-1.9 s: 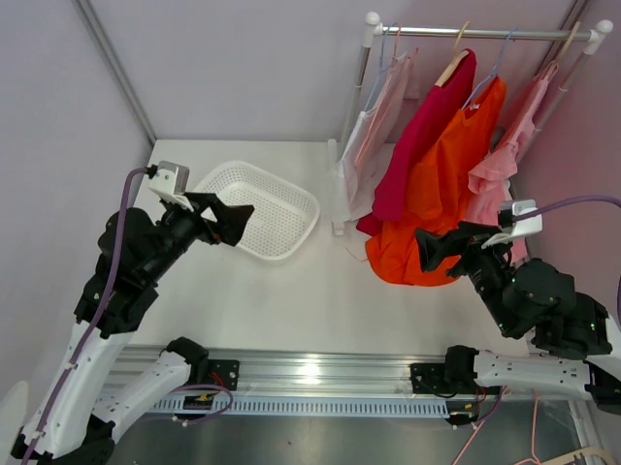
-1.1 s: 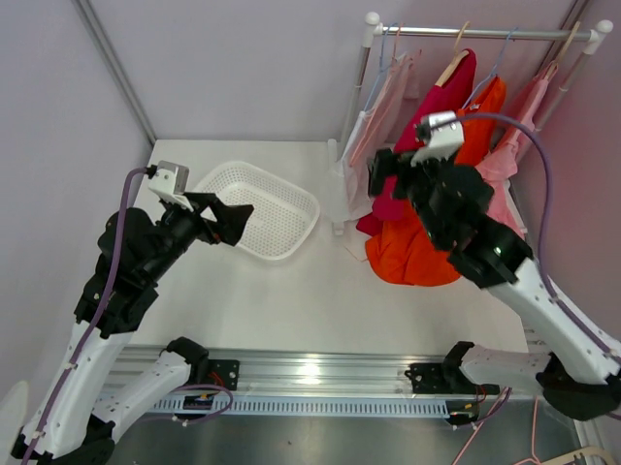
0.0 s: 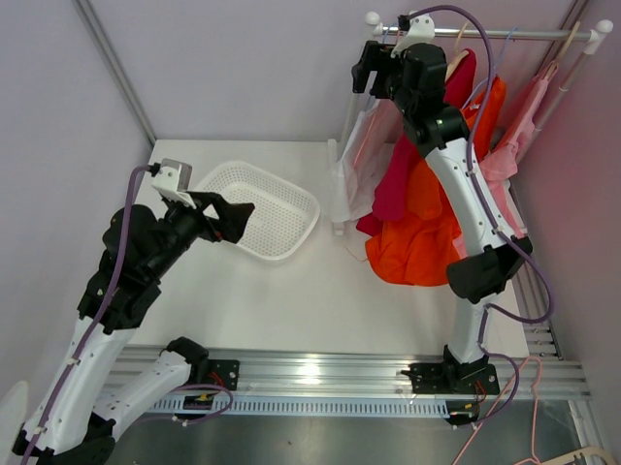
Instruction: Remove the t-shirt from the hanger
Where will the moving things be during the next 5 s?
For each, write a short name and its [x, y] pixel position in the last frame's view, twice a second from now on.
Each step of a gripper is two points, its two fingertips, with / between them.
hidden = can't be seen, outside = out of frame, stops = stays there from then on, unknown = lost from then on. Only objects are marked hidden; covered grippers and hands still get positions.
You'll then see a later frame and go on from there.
white t-shirt: [369, 150] [369, 150] [369, 148] [367, 145] [363, 160] [348, 222] [347, 231] [342, 223] [340, 255] [307, 218] [262, 165]
blue wire hanger: [376, 99] [376, 99] hidden hidden hidden [342, 205] [343, 205] [344, 187] [342, 198] [367, 223] [379, 217]
robot's left gripper: [218, 194]/[253, 203] [218, 194]/[253, 203] [218, 194]/[253, 203] [219, 194]/[255, 203] [223, 194]/[258, 204] [273, 223]/[300, 249] [310, 273]/[335, 307] [318, 276]/[318, 276] [325, 320]/[325, 320] [272, 215]/[272, 215] [245, 46]/[245, 46]
robot's right gripper: [355, 70]/[387, 71] [365, 76]/[389, 78] [378, 74]/[387, 75] [378, 70]/[378, 70] [384, 68]/[384, 68] [350, 155]/[350, 155] [350, 160]/[350, 160] [352, 153]/[352, 153] [346, 157]/[346, 157] [359, 188]/[359, 188] [376, 199]/[376, 199]

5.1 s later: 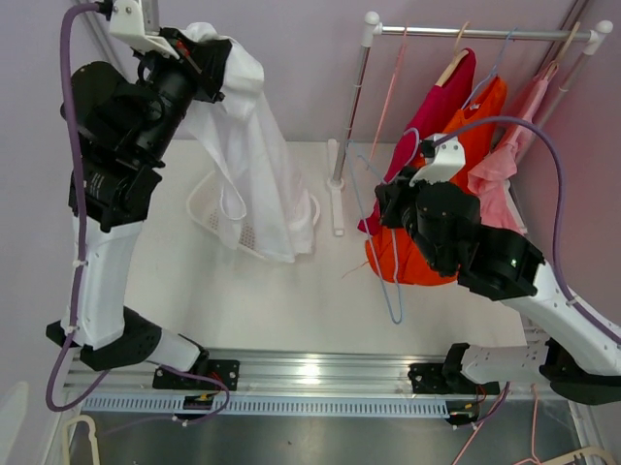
white t-shirt: [250, 150] [260, 160] [257, 183] [260, 207] [258, 210] [255, 210] stops
blue wire hanger: [382, 215] [385, 172] [379, 119] [380, 100] [379, 97] [382, 100] [386, 98] [384, 93] [388, 93] [385, 93] [391, 95]
robot's left gripper: [230, 40]/[230, 40] [240, 60]/[240, 60] [225, 134]/[225, 134] [248, 210]/[248, 210] [261, 218]/[270, 209] [240, 197]/[263, 177] [222, 179]/[249, 162] [219, 174]/[251, 162] [219, 170]/[254, 162] stops
robot's right gripper: [380, 186]/[380, 186] [392, 138]/[392, 138] [382, 71]/[382, 71] [389, 63]/[389, 63] [381, 59]/[381, 59] [380, 74]/[381, 74] [380, 78]/[400, 80] [433, 49]/[456, 56] [433, 74]/[450, 81] [439, 70]/[447, 73] [450, 67]/[451, 67]

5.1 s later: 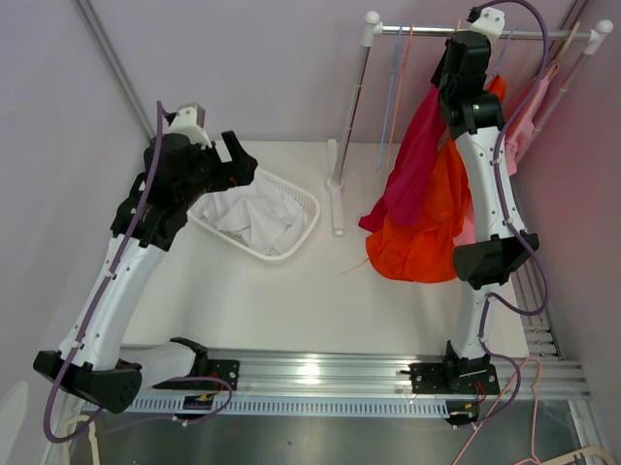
crimson t-shirt: [411, 153] [410, 155] [409, 192] [402, 223] [399, 235] [399, 233] [401, 238] [395, 243] [384, 246] [355, 244] [278, 210]
beige plastic hanger: [437, 93] [433, 91] [431, 137] [414, 179] [410, 193] [409, 189] [421, 180] [425, 184] [427, 196] [471, 220] [463, 169]
orange t-shirt: [439, 192] [439, 192] [439, 192] [452, 189] [466, 186] [466, 186] [466, 186] [466, 186] [466, 186] [464, 186] [459, 186]
blue wire hanger: [475, 99] [475, 99] [475, 99] [487, 98] [495, 97] stops
robot's left gripper: [219, 167]/[255, 161] [231, 167]/[269, 167] [273, 178]/[311, 196] [343, 284]/[364, 325] [385, 301]/[412, 341] [407, 298]/[437, 333] [432, 324]/[432, 324] [411, 410]/[411, 410] [360, 306]/[360, 306] [310, 203]/[310, 203] [243, 55]/[243, 55]
robot's right gripper: [451, 67]/[452, 67] [442, 62]/[443, 62] [440, 101]/[441, 102] [419, 159]/[420, 160] [407, 163]/[408, 164] [408, 160]/[409, 160] [414, 156]/[416, 157] [431, 142]/[432, 143] [401, 153]/[402, 154] [464, 188]/[465, 188] [456, 133]/[457, 134]

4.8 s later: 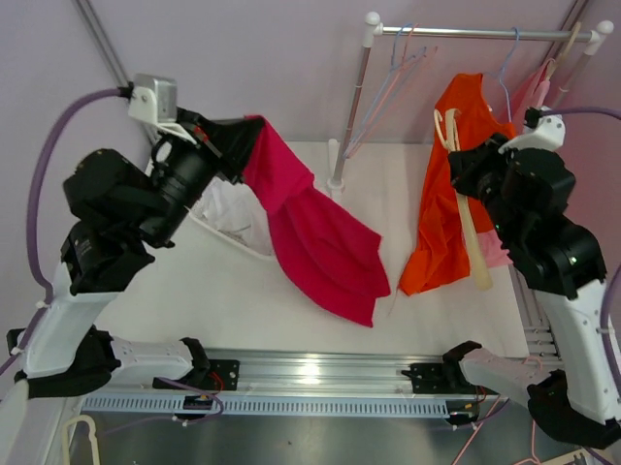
blue wire hanger: [386, 89] [391, 95] [395, 95] stops
pink wire hanger: [391, 91] [402, 95] [402, 95] [406, 97] stops
crimson t-shirt: [318, 231] [218, 180] [240, 141] [233, 138] [250, 177] [264, 210] [267, 218] [266, 219] stops
beige plastic hanger: [464, 194] [463, 131] [445, 102] [451, 89] [446, 96] [443, 101] [445, 102] [435, 98] [436, 97] [442, 95] [436, 97]
robot's left gripper: [262, 117]/[262, 117] outside outside outside outside [242, 151]/[242, 151] [246, 216]/[246, 216] [230, 220]/[256, 199] [225, 179]/[258, 161] [264, 173]/[303, 169] [278, 168]/[317, 167]
robot's right gripper: [454, 154]/[455, 154] [459, 96]/[460, 96] [440, 67]/[441, 68] [444, 53]/[445, 54] [437, 57]/[437, 57] [437, 68]/[438, 69] [439, 69]/[440, 70] [434, 74]/[447, 86] [482, 60]/[508, 76] [478, 73]/[502, 85] [504, 72]/[504, 72]

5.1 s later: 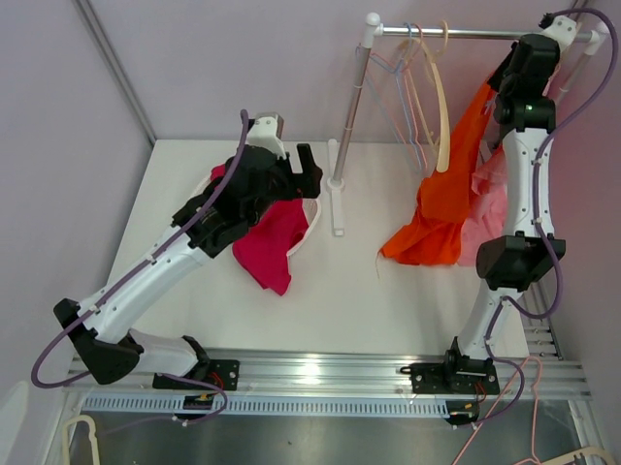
pink wire hanger: [407, 97] [411, 96] [397, 95] [399, 95] [399, 95] [397, 89] [396, 90] [399, 93] [398, 93] [400, 93] [403, 95]
beige plastic hanger: [435, 97] [433, 97] [429, 97] [422, 94] [424, 89] [419, 87] [423, 88] [423, 91] [422, 93] [426, 93] [431, 95]
orange t-shirt: [448, 180] [454, 170] [457, 169] [432, 214] [431, 223] [427, 282] [401, 272] [362, 239] [271, 163] [261, 177] [271, 198]
blue wire hanger: [497, 99] [508, 89] [511, 95] [473, 157] [478, 169] [456, 189] [460, 182] [470, 166] [469, 108] [461, 83] [450, 91]
robot's left gripper: [281, 170]/[320, 171] [295, 173]/[334, 179] [316, 178]/[355, 194] [388, 252]/[413, 289] [436, 275]/[442, 284] [430, 356]/[430, 356] [410, 279]/[410, 279] [336, 191]/[336, 191] [231, 16]/[231, 16] [250, 131]/[250, 131] [254, 214]/[254, 214]
robot's right gripper: [507, 72]/[507, 72] [512, 62]/[512, 62] [516, 72]/[516, 72] [480, 135]/[480, 135] [485, 146]/[485, 146] [462, 150]/[462, 150] [457, 183]/[457, 183] [487, 150]/[487, 150] [481, 71]/[481, 71] [467, 51]/[467, 51] [459, 61]/[459, 61]

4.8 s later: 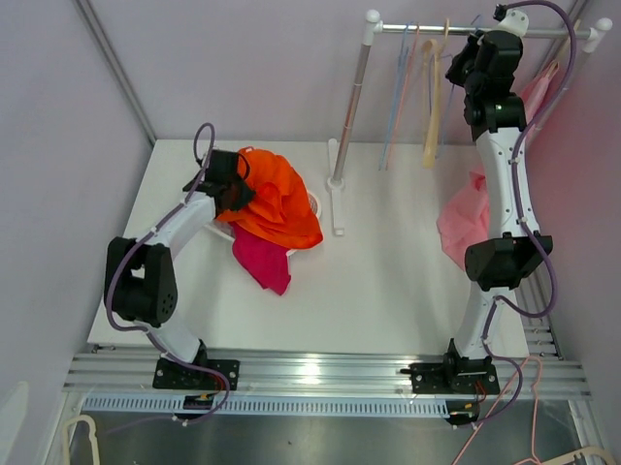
blue wire hanger: [448, 89] [452, 93] [454, 95] [457, 95] stops
pink t-shirt: [501, 174] [501, 174] [501, 174] [501, 174] [501, 174] [499, 175] [497, 176] [494, 176] [483, 176] [474, 177] [469, 178]
beige plastic hanger: [541, 89] [541, 89] [541, 89] hidden hidden hidden hidden [536, 89] [509, 90] [488, 91] [475, 92]
robot's left gripper: [251, 199]/[251, 199] [255, 223]/[265, 212] [244, 206]/[268, 185] [261, 188]/[293, 178] [307, 191]/[341, 193] [325, 201]/[358, 210] [328, 205]/[362, 216] [326, 208]/[360, 221] [328, 215]/[361, 229] [325, 220]/[358, 234] [325, 221]/[358, 235]
robot's right gripper: [457, 60]/[457, 60] [456, 67]/[456, 67] [450, 74]/[472, 84] [529, 65]/[560, 84] [531, 82]/[559, 96] [564, 85]/[586, 98] [568, 75]/[579, 83] [567, 66]/[567, 66] [539, 52]/[539, 52] [499, 58]/[499, 58] [484, 69]/[504, 78]

